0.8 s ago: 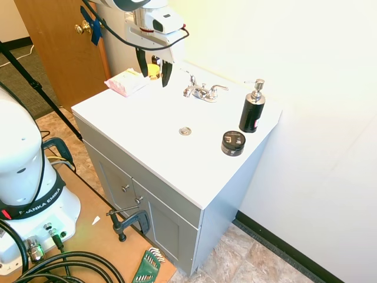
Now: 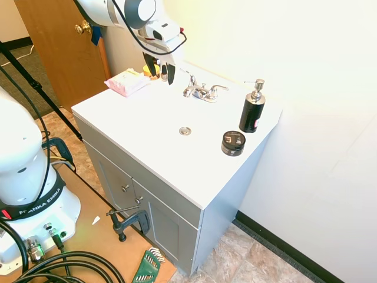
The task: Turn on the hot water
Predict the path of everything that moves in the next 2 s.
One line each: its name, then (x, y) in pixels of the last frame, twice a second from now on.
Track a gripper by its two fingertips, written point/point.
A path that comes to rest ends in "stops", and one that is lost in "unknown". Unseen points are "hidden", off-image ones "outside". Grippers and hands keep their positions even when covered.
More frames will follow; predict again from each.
gripper: (171, 81)/(155, 72) (176, 73)/(162, 64) (183, 65)/(169, 57) (184, 62)/(170, 54) (187, 72)/(174, 64)

